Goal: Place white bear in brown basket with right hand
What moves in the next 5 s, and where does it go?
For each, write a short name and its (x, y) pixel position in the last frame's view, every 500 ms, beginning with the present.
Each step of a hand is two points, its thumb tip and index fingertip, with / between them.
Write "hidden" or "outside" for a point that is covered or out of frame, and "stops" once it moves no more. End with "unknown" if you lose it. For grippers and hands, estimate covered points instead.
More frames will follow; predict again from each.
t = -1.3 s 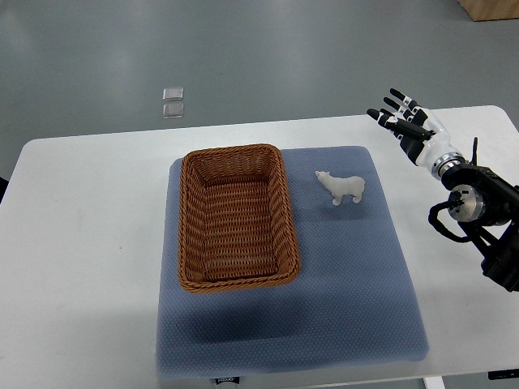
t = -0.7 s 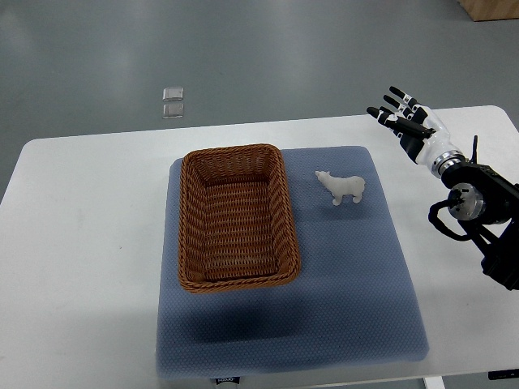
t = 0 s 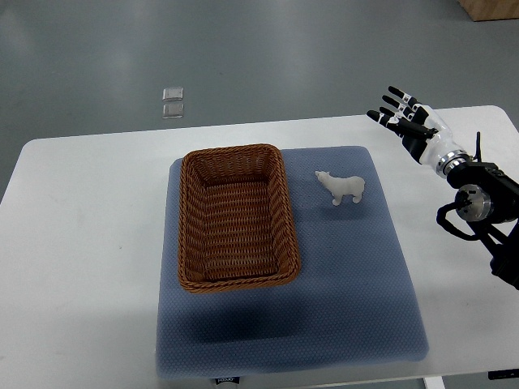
white toy bear: (341, 187) (341, 187) (341, 187) (341, 187) (341, 187) (341, 187) (341, 187) (337, 176) (322, 155) (279, 163) (245, 181)
white and black robot hand: (368, 113)/(389, 89) (354, 130)/(370, 92) (349, 164)/(343, 111) (351, 193)/(329, 143) (356, 199)/(332, 160) (359, 198)/(337, 170) (357, 195)/(337, 171) (350, 184)/(333, 162) (335, 164)/(322, 145) (311, 159)/(290, 122) (298, 160)/(270, 105)

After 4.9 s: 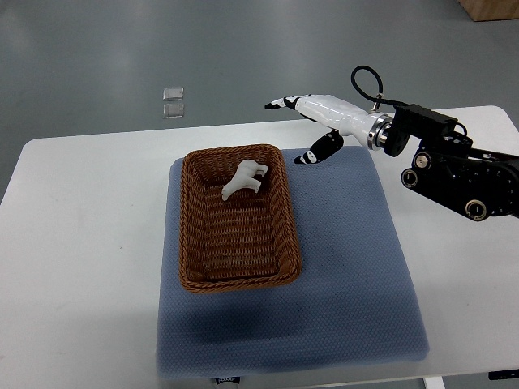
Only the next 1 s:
white and black robot hand: (295, 160)/(266, 106) (343, 130)/(347, 79) (382, 112)/(405, 84)

